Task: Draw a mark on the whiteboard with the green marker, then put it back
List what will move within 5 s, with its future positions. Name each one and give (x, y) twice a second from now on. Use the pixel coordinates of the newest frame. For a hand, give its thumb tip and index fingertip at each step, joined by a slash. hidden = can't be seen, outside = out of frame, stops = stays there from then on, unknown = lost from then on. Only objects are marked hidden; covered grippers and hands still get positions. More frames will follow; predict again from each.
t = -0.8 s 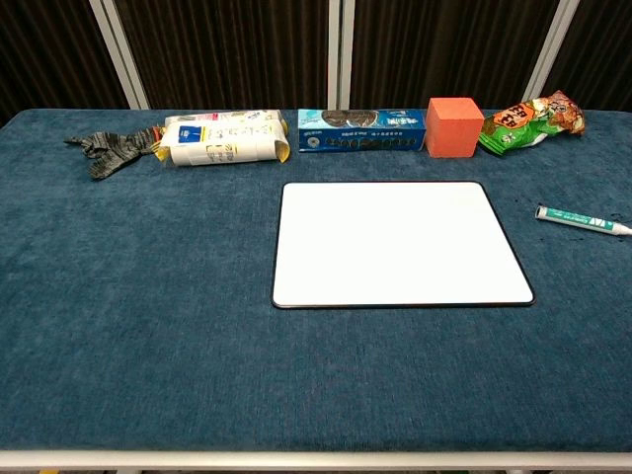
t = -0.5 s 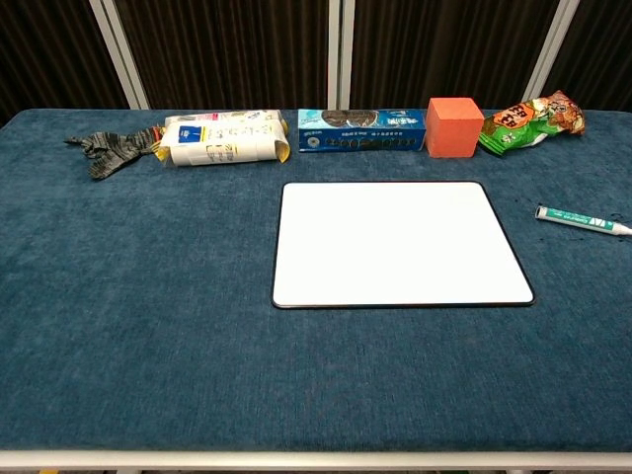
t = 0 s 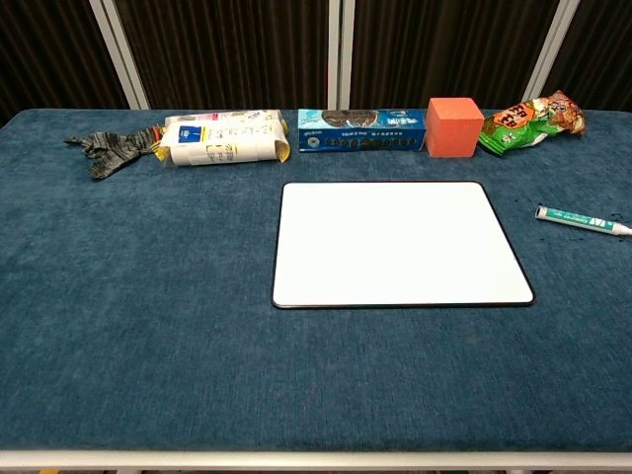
green and white marker: (584, 221) (584, 221) (584, 221) (582, 221) (544, 199) (447, 165) (365, 171) (339, 183) (351, 185) (341, 192) (367, 179)
robot hand: outside outside (565, 227)/(566, 203) (561, 228)/(570, 209) (523, 197)/(528, 179) (436, 152)/(437, 132) (357, 152)/(363, 133) (331, 165)/(337, 146) (341, 167)/(347, 148) (331, 176)/(336, 157) (357, 162)/(362, 143)

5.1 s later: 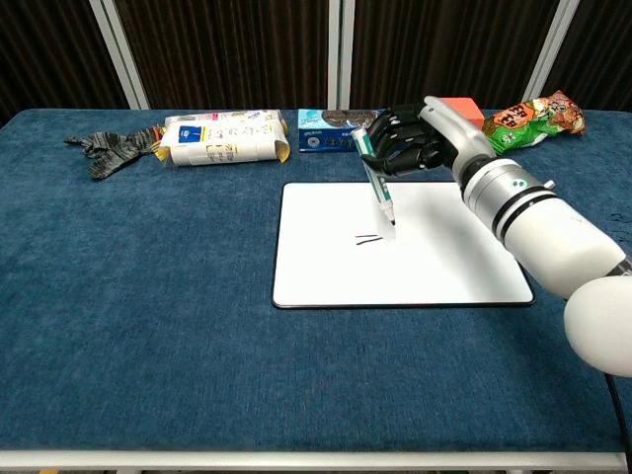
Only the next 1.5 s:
green and white marker: (374, 175) (499, 151) (568, 191) (586, 209)
robot hand: (364, 158)/(370, 138) (483, 147)/(482, 127) (558, 189)/(540, 172) outside

